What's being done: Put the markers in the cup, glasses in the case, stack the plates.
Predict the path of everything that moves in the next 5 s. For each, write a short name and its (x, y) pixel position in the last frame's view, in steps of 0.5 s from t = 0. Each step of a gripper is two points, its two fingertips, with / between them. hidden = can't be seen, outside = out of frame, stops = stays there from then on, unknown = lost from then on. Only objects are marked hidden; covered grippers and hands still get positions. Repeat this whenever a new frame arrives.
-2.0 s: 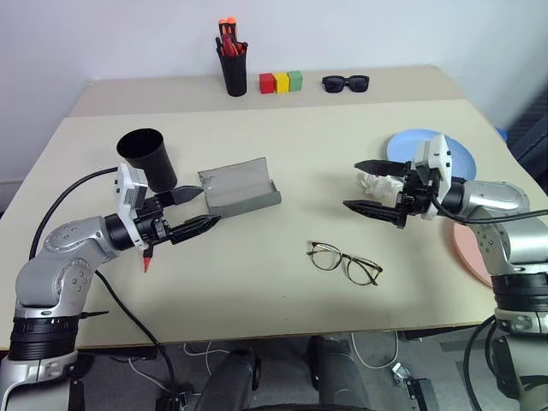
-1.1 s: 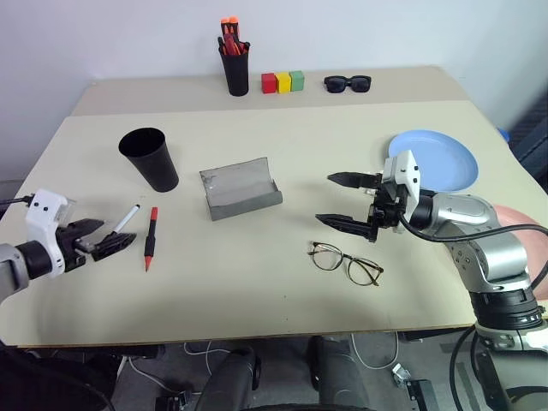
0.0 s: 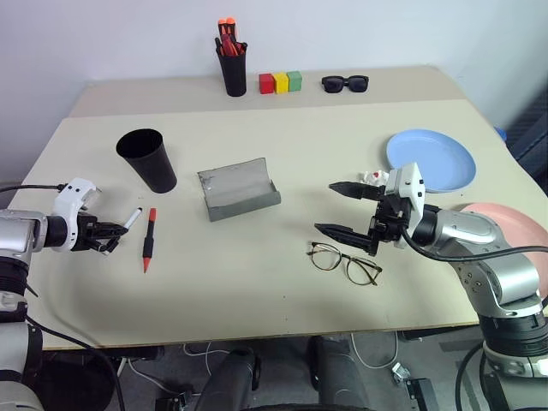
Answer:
white marker: (122, 231) (170, 188) (148, 151) (127, 114) hidden (148, 158) (148, 158) (148, 158) hidden (148, 158) hidden
red and black marker: (149, 239) (149, 239) (149, 239) (149, 239) (149, 239) (149, 239) (150, 239) (161, 213) (181, 108) (132, 99) hidden
left gripper: (124, 228)/(128, 230) (170, 186)/(173, 190) (147, 150)/(152, 153) (125, 115)/(132, 115) (118, 119)/(155, 124) (135, 178)/(175, 181) (135, 231)/(165, 231) (159, 217)/(165, 219) (178, 119)/(185, 121) (131, 108)/(139, 109) (112, 111)/(149, 114)
right gripper: (329, 186)/(314, 225) (332, 181)/(317, 218) (331, 176)/(315, 213) (329, 172)/(314, 208) stops

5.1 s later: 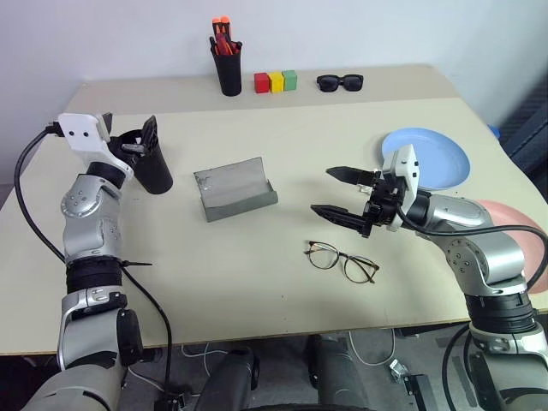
grey glasses case: (239, 188) (239, 188) (241, 194) (244, 204) (247, 214) stops
thin-framed eyeglasses: (343, 262) (343, 262) (343, 262) (343, 262) (343, 262) (343, 262) (343, 262) (332, 233) (273, 185) (241, 205) (242, 226)
left gripper: (110, 112)/(154, 116) (210, 166)/(237, 183) (243, 189)/(261, 209) (249, 202)/(261, 221) (255, 215)/(261, 234) (225, 192)/(233, 222) (212, 205)/(219, 241) (211, 204)/(217, 240) (206, 207)/(213, 241) (200, 212)/(208, 246) (201, 202)/(211, 234)
right gripper: (325, 170)/(310, 206) (341, 168)/(324, 203) (342, 168)/(325, 204) (342, 168)/(325, 204) (342, 168)/(325, 204) (346, 223)/(330, 255) (349, 244)/(341, 266) (330, 234)/(328, 238) (272, 185)/(270, 191) (241, 204)/(240, 212) (247, 203)/(243, 224)

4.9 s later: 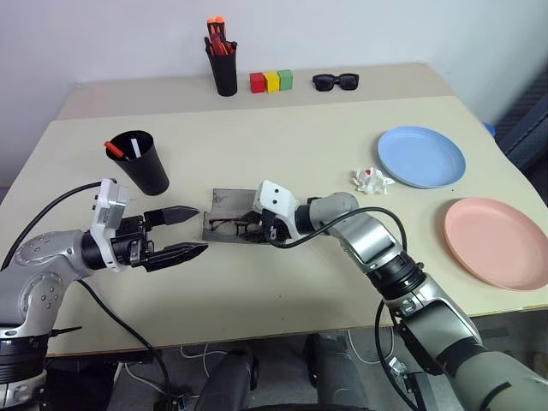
grey glasses case: (245, 218) (245, 218) (245, 218) (243, 222) (245, 233) stops
pink plate: (503, 246) (503, 246) (503, 246) (503, 246) (503, 246) (503, 246) (503, 246) (510, 234) (487, 139) (434, 151) (423, 153)
left gripper: (200, 212)/(209, 246) (206, 165)/(221, 185) (236, 157)/(238, 159) (239, 189)/(241, 192) (235, 217)/(237, 220) (233, 159)/(246, 182) (245, 183)/(250, 209) (244, 179)/(251, 204) (242, 173)/(251, 199) (234, 173)/(247, 199) (240, 165)/(253, 190)
right gripper: (243, 217)/(242, 235) (263, 151)/(245, 179) (298, 151)/(277, 175) (301, 149)/(277, 173) (309, 144)/(284, 169) (402, 170)/(372, 193) (472, 235)/(435, 254) (473, 229)/(463, 241) (447, 151)/(444, 158) (420, 138)/(396, 149) (386, 155)/(359, 171)

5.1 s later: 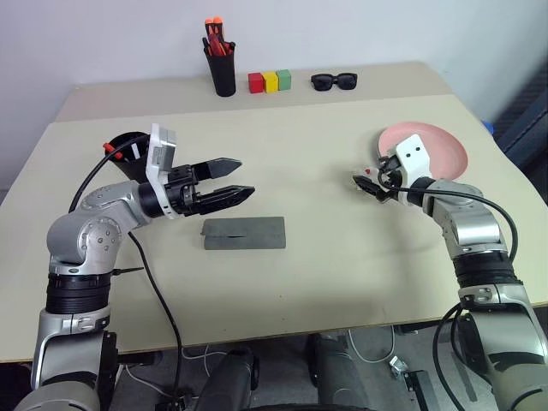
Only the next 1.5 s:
crumpled white tissue: (375, 182) (374, 169) (409, 142) (407, 148)
left gripper: (242, 163)/(255, 188) (236, 170)/(249, 196) (230, 172)/(244, 198) (220, 178)/(235, 203)
right gripper: (379, 160)/(353, 177) (379, 166)/(370, 174) (409, 127)/(390, 139) (396, 102)/(362, 125)

